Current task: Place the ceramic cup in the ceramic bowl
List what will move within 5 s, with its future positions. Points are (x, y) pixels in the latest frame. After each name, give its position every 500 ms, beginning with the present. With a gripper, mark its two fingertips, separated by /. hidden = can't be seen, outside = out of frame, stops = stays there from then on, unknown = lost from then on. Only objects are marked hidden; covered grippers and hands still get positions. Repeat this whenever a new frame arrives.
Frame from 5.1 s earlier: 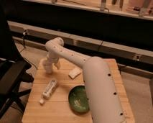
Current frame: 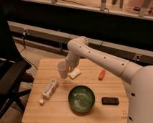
white ceramic cup: (63, 69) (64, 70) (65, 71) (66, 72) (66, 73) (67, 74) (68, 74) (69, 75) (70, 76) (70, 77) (71, 78)
robot's right gripper: (69, 72)/(68, 72) (71, 73)/(70, 72) (72, 73)/(71, 73) (73, 74)/(72, 74) (74, 75)/(73, 75) (75, 76)/(74, 75) (75, 77)/(74, 76) (76, 77)/(75, 77) (77, 78)/(76, 78) (77, 79)/(76, 79) (78, 80)/(77, 80)

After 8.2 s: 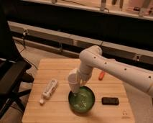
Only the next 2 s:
white ceramic cup: (74, 83) (81, 93) (83, 98) (84, 96) (85, 95)
robot's right gripper: (84, 88)/(77, 84) (96, 100)/(80, 92) (92, 97)/(78, 89) (97, 98)/(80, 89) (94, 98)/(77, 89)

